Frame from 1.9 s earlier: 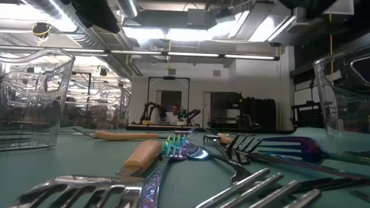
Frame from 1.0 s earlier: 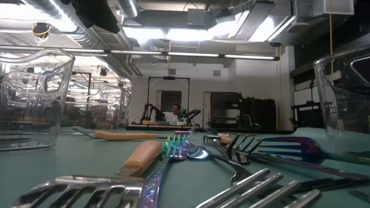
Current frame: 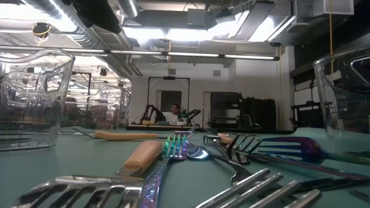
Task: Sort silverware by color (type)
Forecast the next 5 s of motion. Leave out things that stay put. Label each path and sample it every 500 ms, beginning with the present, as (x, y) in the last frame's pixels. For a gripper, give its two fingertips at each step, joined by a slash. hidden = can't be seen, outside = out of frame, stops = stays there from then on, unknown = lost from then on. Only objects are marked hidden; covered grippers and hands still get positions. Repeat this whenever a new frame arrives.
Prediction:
robot's left gripper: (120, 31)/(118, 25) (120, 31)/(118, 25) (120, 31)/(118, 25) (120, 31)/(118, 25) (120, 31)/(118, 25) (120, 31)/(118, 25) (126, 24)/(124, 16) (150, 6)/outside outside outside (185, 36)/(188, 29)
robot's right gripper: outside outside outside outside outside outside outside outside outside outside (335, 1)/(314, 4)

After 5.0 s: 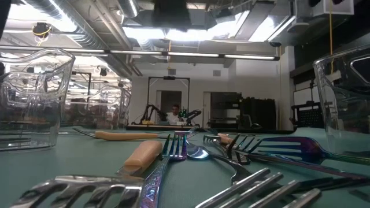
wooden-handled fork: (141, 136) (141, 136) (141, 136) (141, 136) (141, 136) (145, 130) (160, 104) (164, 56) hidden hidden hidden
robot's left gripper: (185, 36)/(188, 29) (170, 91)/(172, 89) (162, 118)/(163, 118) (146, 139)/(146, 141) (145, 142)/(145, 143) (146, 137)/(147, 138) (165, 107)/(166, 107) (171, 57)/(172, 56) (159, 1)/outside outside outside
robot's right gripper: (335, 1)/(314, 4) (329, 8)/(309, 13) (329, 7)/(308, 12) (329, 7)/(308, 12) (329, 7)/(308, 12) (329, 7)/(308, 12) (329, 7)/(308, 12) (329, 7)/(308, 12) (328, 7)/(308, 12) (326, 4)/(305, 9) outside

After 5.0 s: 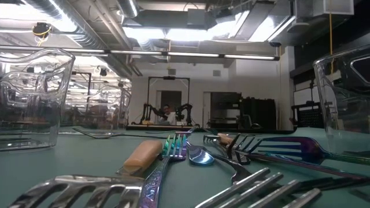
wooden-handled fork: hidden hidden hidden hidden (10, 114) (10, 127) (11, 137) stops
robot's left gripper: outside outside outside outside outside outside outside outside (39, 29)/(15, 19) (115, 38)/(105, 34) (160, 38)/(156, 31)
robot's right gripper: outside outside outside outside outside outside outside outside outside/(225, 8) (232, 23)/(233, 34) (238, 39)/(239, 48)

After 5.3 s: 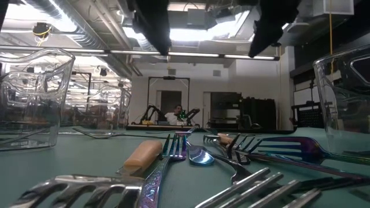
smooth iridescent fork: (193, 147) (193, 147) (193, 147) (193, 147) (193, 147) (193, 147) (189, 146) (183, 145) (178, 143) (176, 132) (172, 93)
wooden-handled fork: (116, 176) (116, 176) (116, 176) (116, 176) (116, 176) (116, 176) (108, 177) (96, 177) (87, 177) stops
patterned iridescent fork: (162, 169) (162, 169) (162, 169) (162, 169) (162, 169) (162, 169) (157, 170) (147, 171) (139, 172) stops
robot's left gripper: (166, 56)/(168, 50) (164, 95)/(175, 92) (175, 113)/(189, 110) (184, 138)/(201, 135) (185, 144)/(202, 142) (177, 132)/(192, 131) (177, 147)/(193, 147) (183, 147)/(191, 146) (189, 148)/(189, 148) (191, 141)/(192, 141) (191, 100)/(191, 100)
robot's right gripper: (253, 50)/(251, 57) (272, 61)/(266, 65) (271, 61)/(264, 64) (264, 57)/(258, 61) (262, 56)/(257, 60) stops

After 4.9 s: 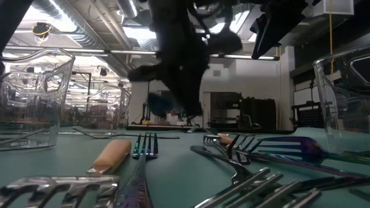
smooth iridescent fork: (175, 107) (156, 56) (131, 45) (103, 56) (84, 82) (76, 112) (73, 123) (73, 126) stops
robot's left gripper: (192, 112)/(193, 112) (181, 61)/(181, 61) (136, 54)/(136, 54) (118, 61)/(117, 61) (95, 95)/(94, 95) (86, 123)/(86, 123) (81, 129)/(80, 129) (80, 129)/(79, 129) (81, 129)/(77, 129) (84, 120)/(82, 121) (102, 100)/(101, 100)
robot's right gripper: (260, 54)/(255, 59) (259, 54)/(254, 58) (254, 51)/(249, 56) (254, 51)/(249, 56) (254, 51)/(249, 56) (254, 50)/(249, 55) (254, 50)/(249, 55) (253, 50)/(249, 55) (253, 50)/(249, 55) (252, 50)/(249, 55) (235, 62)/(240, 65)

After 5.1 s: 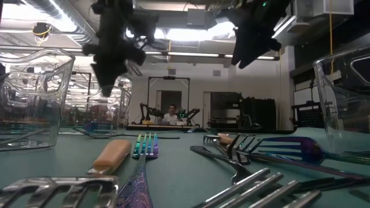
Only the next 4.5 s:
robot's left gripper: (109, 96)/(108, 96) (129, 87)/(128, 87) (134, 86)/(132, 85) (136, 85)/(134, 85) (137, 85)/(136, 84) (138, 85)/(136, 84) (138, 85)/(137, 84) (138, 84)/(137, 83) (137, 82)/(135, 81) (136, 78)/(135, 77)
robot's right gripper: (233, 66)/(240, 69) (233, 74)/(241, 77) (228, 101)/(238, 103) (224, 124)/(235, 126) (226, 132)/(237, 134) (227, 134)/(238, 136) (228, 139)/(239, 141) (232, 141)/(236, 141) (233, 142)/(234, 142) (232, 140)/(233, 140)

